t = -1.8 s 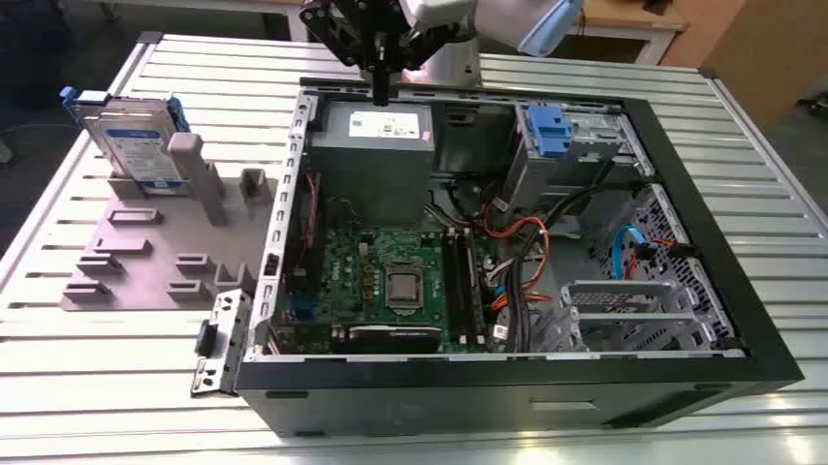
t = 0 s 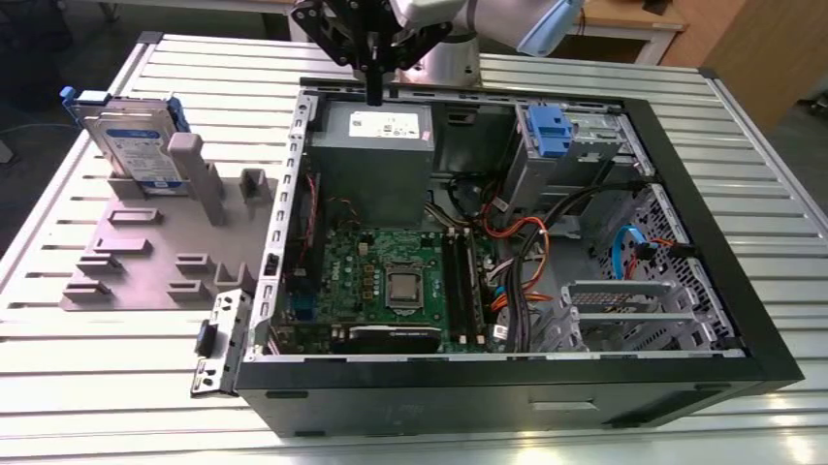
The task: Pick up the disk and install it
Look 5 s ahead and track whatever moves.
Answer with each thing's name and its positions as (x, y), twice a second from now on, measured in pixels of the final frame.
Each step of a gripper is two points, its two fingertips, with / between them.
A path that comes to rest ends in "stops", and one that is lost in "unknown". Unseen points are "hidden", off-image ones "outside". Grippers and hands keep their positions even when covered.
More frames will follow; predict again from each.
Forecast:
robot gripper: (370, 105)/(378, 105) (369, 105)/(377, 105) (368, 105)/(376, 105) (366, 105)/(374, 105) (363, 105)/(370, 105) (359, 105)/(367, 105) (357, 105)/(365, 105) stops

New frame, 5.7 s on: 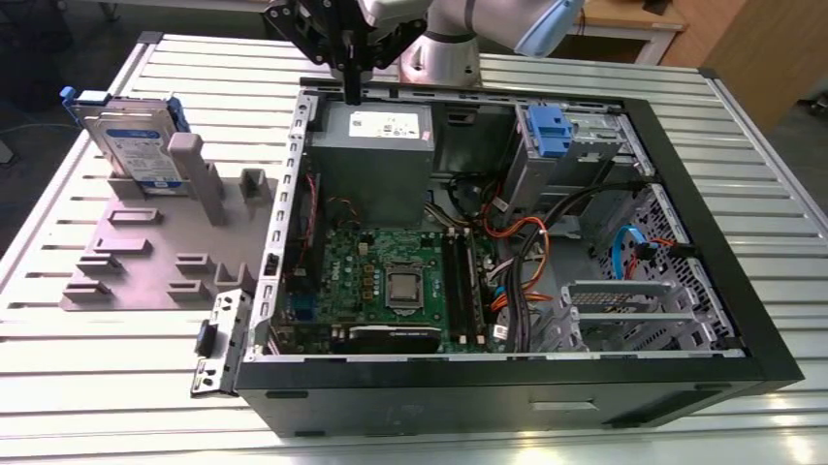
robot gripper: (349, 103)/(357, 103) (343, 103)/(351, 103) (340, 103)/(348, 103) (339, 103)/(347, 103) (337, 103)/(345, 103) (336, 103)/(344, 103) (334, 103)/(341, 103) stops

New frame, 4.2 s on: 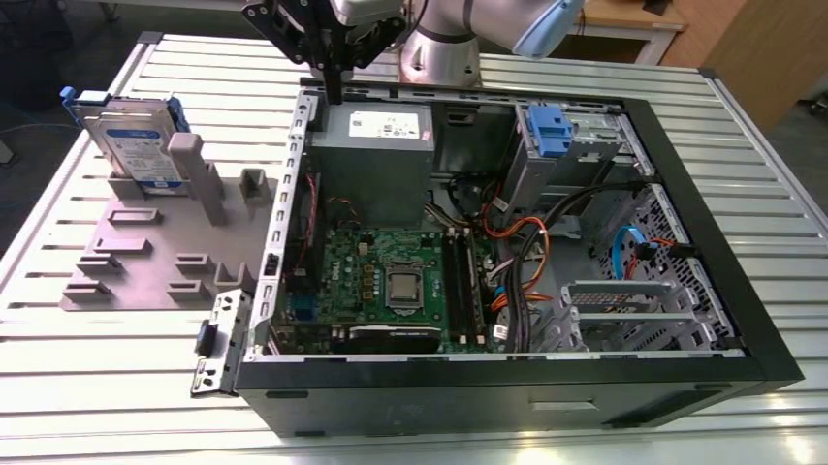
robot gripper: (331, 103)/(339, 103) (330, 103)/(338, 103) (328, 103)/(336, 103) (327, 103)/(335, 103) (325, 103)/(333, 103) (324, 103)/(332, 103) (322, 103)/(330, 103) (321, 103)/(329, 103) (317, 103)/(324, 103) (313, 103)/(320, 103) (308, 103)/(316, 103)

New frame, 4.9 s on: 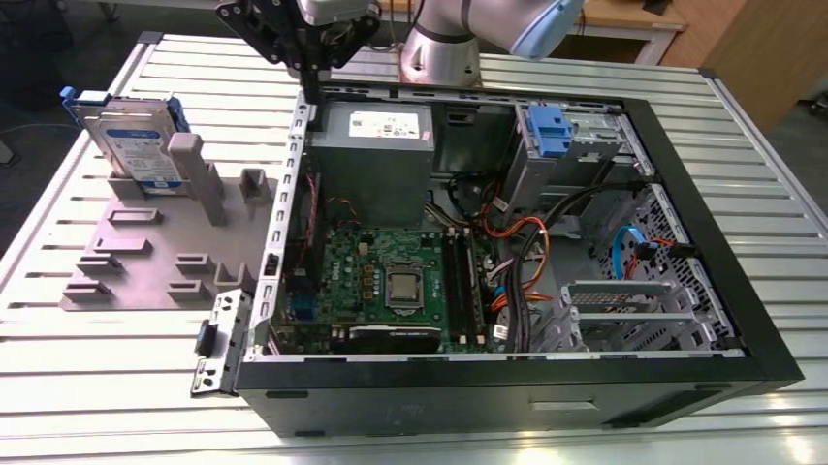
robot gripper: (309, 103)/(317, 103) (305, 103)/(313, 103) (301, 103)/(309, 103) (297, 103)/(305, 103) (294, 103)/(302, 103) (292, 103)/(300, 103) (289, 103)/(297, 103) (286, 102)/(294, 102) stops

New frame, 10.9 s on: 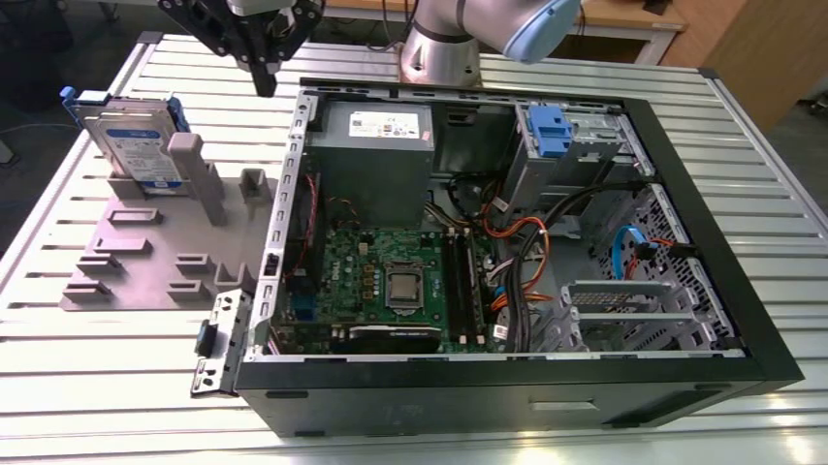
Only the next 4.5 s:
robot gripper: (261, 96)/(270, 96) (260, 96)/(269, 96) (258, 96)/(267, 96) (256, 96)/(265, 96) (247, 94)/(256, 94) (237, 92)/(246, 92) (233, 91)/(242, 91) (230, 91)/(238, 91) stops

